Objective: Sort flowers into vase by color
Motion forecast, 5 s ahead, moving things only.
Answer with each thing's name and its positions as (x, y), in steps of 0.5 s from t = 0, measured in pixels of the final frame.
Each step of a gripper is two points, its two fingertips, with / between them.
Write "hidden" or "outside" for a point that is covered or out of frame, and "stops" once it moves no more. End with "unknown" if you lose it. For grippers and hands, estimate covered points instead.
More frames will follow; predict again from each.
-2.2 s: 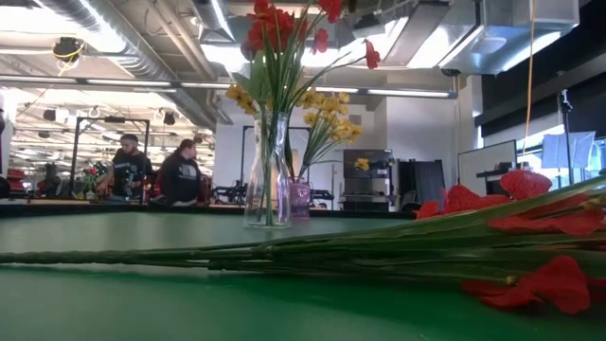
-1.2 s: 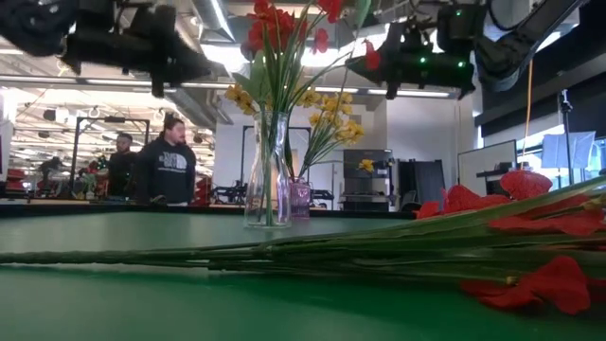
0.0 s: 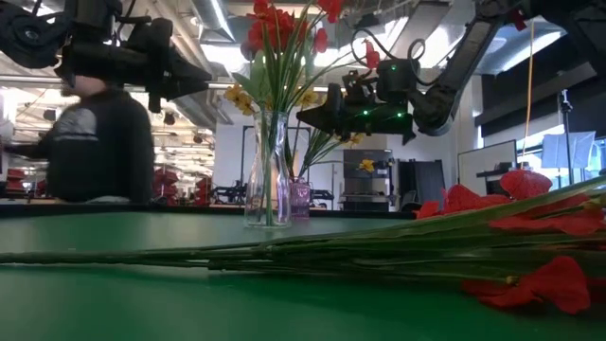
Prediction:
white tulip with green leaves: (302, 99) (301, 106) (297, 119) (291, 122) stops
robot's left gripper: (208, 84)/(211, 77) (208, 88)/(211, 80) (208, 90)/(210, 83) (207, 97)/(210, 90) (207, 98)/(210, 91) (206, 104)/(209, 97) (209, 102)/(211, 93) (214, 95)/(215, 84) (216, 91)/(216, 80) (218, 83)/(218, 72) (218, 80)/(218, 68)
robot's right gripper: (298, 118)/(298, 118) (301, 120)/(301, 120) (301, 142)/(301, 142) (313, 125)/(319, 132) (368, 100)/(375, 114) (468, 99)/(476, 120) (544, 80)/(558, 109) outside outside outside outside

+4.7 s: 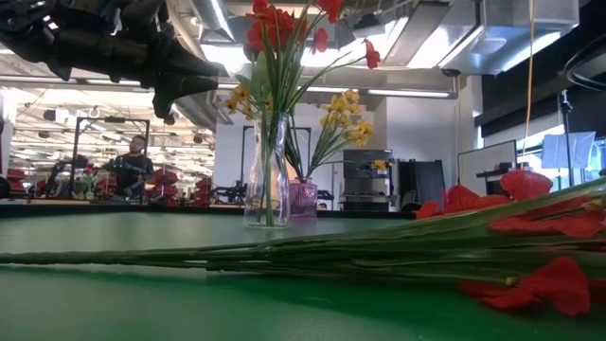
white tulip with green leaves: hidden hidden hidden (521, 112) (463, 66) (415, 52) (369, 49) (337, 64) (327, 91) (323, 115) (327, 125)
robot's left gripper: (218, 83)/(218, 72) (218, 78)/(218, 66) (218, 76)/(217, 63) (217, 70)/(216, 57) (209, 46)/(207, 32) (212, 64)/(211, 51) (209, 78)/(209, 66) (209, 81)/(208, 70) (209, 84)/(210, 75) (208, 89)/(209, 79) (206, 92)/(209, 84)
robot's right gripper: outside outside outside (546, 137)/(546, 137) (457, 76)/(457, 76) (409, 50)/(409, 50) (362, 51)/(362, 51) (334, 62)/(334, 62) (323, 94)/(323, 94) (323, 125)/(324, 126) (324, 117)/(330, 123)

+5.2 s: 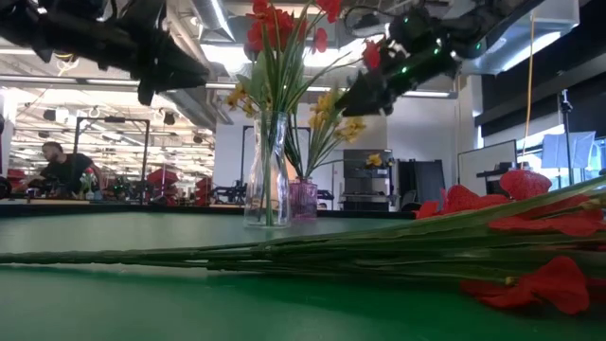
red flower bunch with long green stem: (417, 244) (417, 244) (417, 244) (417, 244) (417, 244) (417, 244) (417, 244) (416, 243) (417, 198) hidden hidden
robot's left gripper: (207, 82)/(209, 73) (202, 26)/(204, 16) outside outside (239, 5)/outside (244, 127)/(226, 112) (281, 189)/(261, 179) (261, 268)/(248, 281) (246, 252)/(245, 253) outside outside
robot's right gripper: (335, 107)/(342, 115) (372, 77)/(377, 89) (411, 65)/(419, 74) (419, 77)/(427, 87) (428, 109)/(437, 121) (426, 115)/(435, 131) (420, 110)/(429, 126) (420, 110)/(430, 127) (409, 87)/(416, 112) (406, 79)/(412, 105) (406, 80)/(411, 105)

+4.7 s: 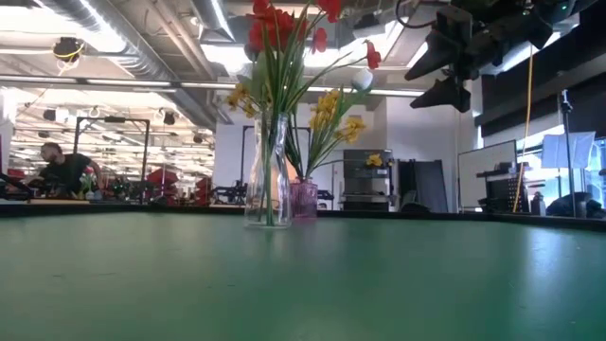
red flower bunch with long green stem: hidden hidden hidden hidden (244, 24) (256, 37) (281, 53) (292, 61) (294, 70) (290, 81) (287, 88)
robot's left gripper: outside outside outside outside outside (261, 1)/(261, 1) (290, 13)/(290, 13) (297, 38)/(297, 38) (301, 53)/(301, 51) (301, 74)/(301, 66) (269, 76)/(269, 60)

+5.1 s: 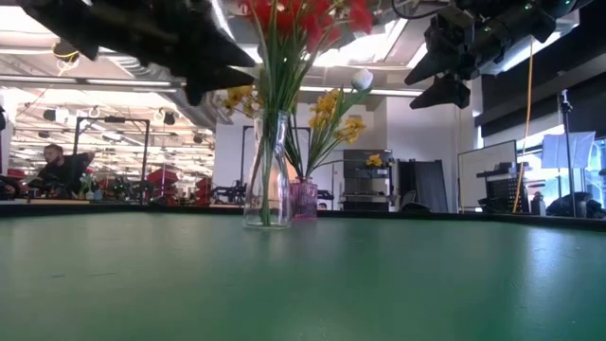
robot's left gripper: (256, 79)/(257, 63) (194, 62)/(196, 51) (161, 39)/(161, 35) (167, 47)/(167, 47) (170, 62)/(170, 62) (171, 91)/(171, 91) (170, 96)/(170, 96) stops
robot's right gripper: (406, 84)/(411, 106) (440, 54)/(443, 74) (471, 53)/(466, 77) (468, 56)/(465, 74) (473, 47)/(464, 65) (470, 84)/(463, 98) (472, 98)/(465, 111) stops

